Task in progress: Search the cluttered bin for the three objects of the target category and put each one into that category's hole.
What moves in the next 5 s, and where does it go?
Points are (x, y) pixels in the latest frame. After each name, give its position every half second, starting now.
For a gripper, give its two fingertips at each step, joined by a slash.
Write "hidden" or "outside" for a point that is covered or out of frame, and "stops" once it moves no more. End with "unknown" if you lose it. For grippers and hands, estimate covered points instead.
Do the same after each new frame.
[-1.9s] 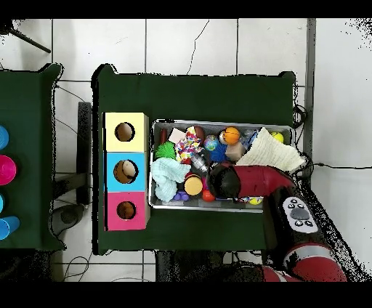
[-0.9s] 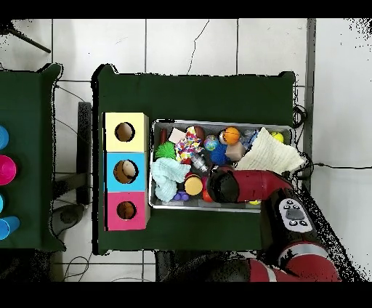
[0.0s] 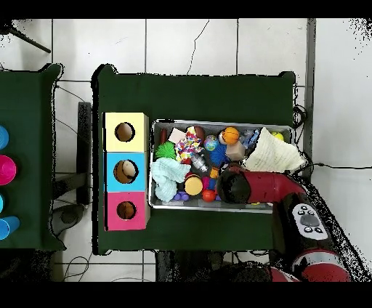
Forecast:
gripper: (231, 165)/(241, 168) (230, 164)/(240, 168) (229, 164)/(239, 168) (229, 164)/(238, 168) (230, 164)/(238, 168) (233, 164)/(233, 164) (233, 164)/(233, 164) (226, 162)/(226, 162) (218, 160)/(218, 160) (209, 160)/(211, 161) (206, 164)/(217, 166)

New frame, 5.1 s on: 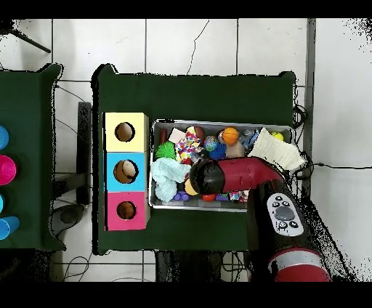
yellow plush chick: hidden hidden (230, 170) (229, 171) (228, 171) (228, 171) (229, 171) (229, 169) (224, 167) (212, 170) (204, 184)
gripper: (210, 165)/(221, 167) (219, 165)/(230, 168) (219, 170)/(230, 172) (222, 171)/(232, 174) (223, 173)/(233, 175) (228, 174)/(233, 175) (234, 175)/(234, 175) (231, 173)/(231, 173) (228, 170)/(228, 170) (214, 175)/(214, 175) (206, 190)/(206, 190)

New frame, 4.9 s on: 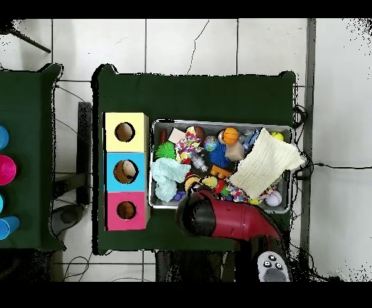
yellow plush chick: (209, 182) (184, 192) (161, 204) (146, 220) (133, 234) (127, 239) (126, 237) (123, 237) (123, 238) (121, 247) (121, 245)
gripper: (210, 187)/(210, 187) (185, 196)/(185, 196) (161, 209)/(161, 209) (148, 224)/(148, 224) (132, 238)/(132, 238) (128, 242)/(128, 242) (126, 239)/(126, 239) (123, 241)/(123, 241) (123, 239)/(123, 239) (123, 252)/(123, 252) (123, 251)/(123, 251)

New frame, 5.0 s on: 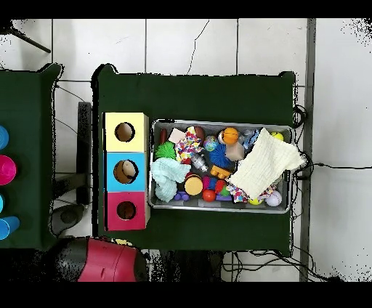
yellow plush chick: (121, 245) (128, 224) (131, 210) (132, 204) (132, 201) (131, 203) (128, 204) (121, 209) (118, 213) (119, 214) (122, 212)
gripper: (123, 250)/(123, 250) (128, 227)/(128, 227) (130, 213)/(130, 213) (132, 205)/(132, 205) (132, 204)/(132, 204) (131, 206)/(131, 206) (126, 207)/(126, 207) (120, 211)/(120, 211) (116, 218)/(116, 218) (117, 218)/(117, 218) (122, 218)/(122, 218)

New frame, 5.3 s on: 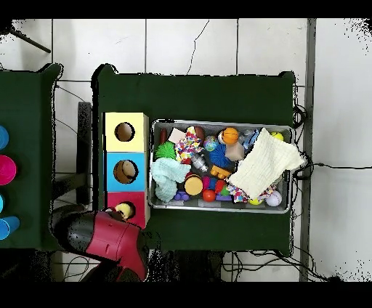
gripper: (126, 217)/(130, 221) (127, 215)/(134, 225) (134, 210)/(142, 220) (156, 195)/(163, 205) (188, 178)/(196, 188) (198, 180)/(206, 188) (202, 184)/(211, 191) (215, 186)/(224, 193) (226, 191)/(235, 196) (238, 192)/(248, 198) (245, 189)/(255, 193)

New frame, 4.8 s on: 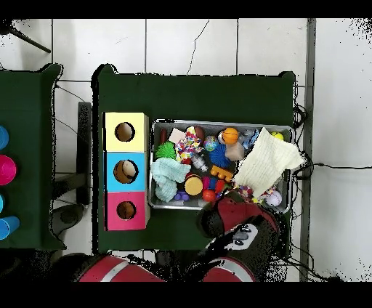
cream cloth: (267, 162) (267, 162) (266, 162) (266, 162) (266, 162) (266, 162) (267, 163) (268, 163) (269, 164) (266, 163) (252, 163)
gripper: (243, 189)/(253, 194) (247, 188)/(258, 193) (249, 185)/(259, 191) (250, 181)/(259, 189) (240, 170)/(250, 177) (237, 171)/(247, 177) (234, 182)/(244, 187) (241, 183)/(249, 186) (247, 183)/(247, 183) (241, 184)/(241, 184) (221, 175)/(221, 175)

